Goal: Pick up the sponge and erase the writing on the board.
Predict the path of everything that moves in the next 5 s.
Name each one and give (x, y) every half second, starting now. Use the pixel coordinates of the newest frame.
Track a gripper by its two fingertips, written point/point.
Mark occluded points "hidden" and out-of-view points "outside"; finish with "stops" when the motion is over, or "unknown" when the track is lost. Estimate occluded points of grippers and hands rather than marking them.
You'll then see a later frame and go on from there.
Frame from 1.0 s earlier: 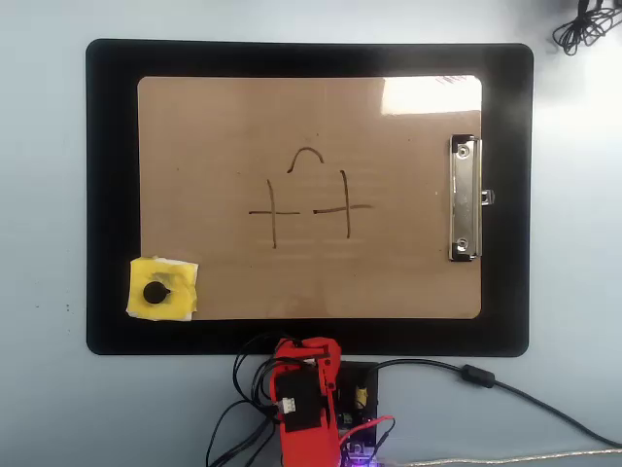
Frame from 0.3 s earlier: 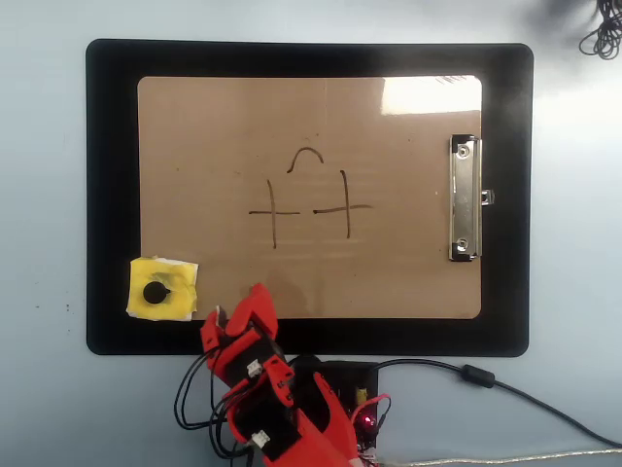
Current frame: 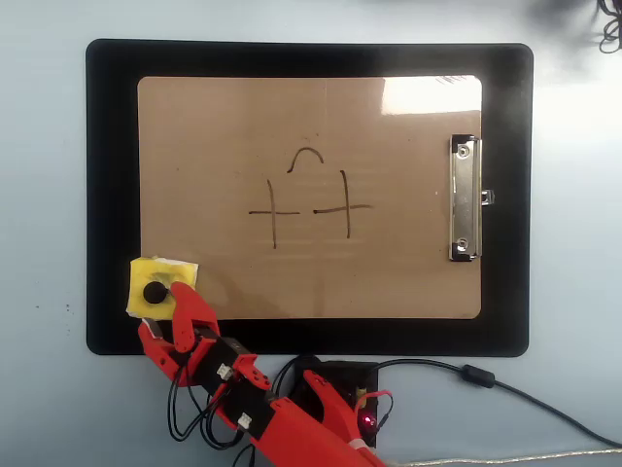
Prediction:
yellow sponge with black knob: (162, 289) (162, 289) (164, 286) (271, 268) (356, 252) (350, 198) (338, 181) (322, 190) (305, 198) (316, 182) (259, 205)
red robot gripper: (146, 321)/(176, 283) (130, 304)/(155, 269) (146, 298)/(164, 271) (253, 266)/(281, 257) (342, 241)/(372, 248) (336, 187)/(367, 193) (324, 171)/(354, 175) (306, 181)/(338, 182) (289, 191)/(321, 190) (300, 170)/(331, 172) (240, 200)/(272, 195)

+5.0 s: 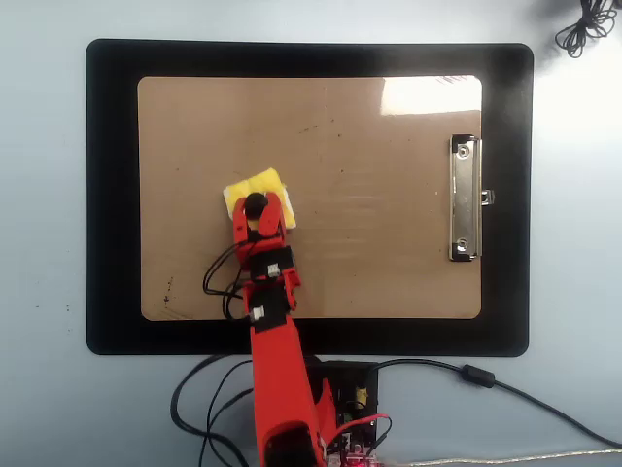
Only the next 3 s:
yellow sponge with black knob: (259, 205) (258, 211) (217, 230) (176, 249) (156, 286) (165, 296) (167, 295)
red robot gripper: (240, 200)/(272, 195) (238, 201)/(269, 196) (195, 226)/(225, 213) (152, 251)/(180, 230) (131, 292)/(155, 266) (129, 294)/(160, 260) (260, 332)/(281, 323)

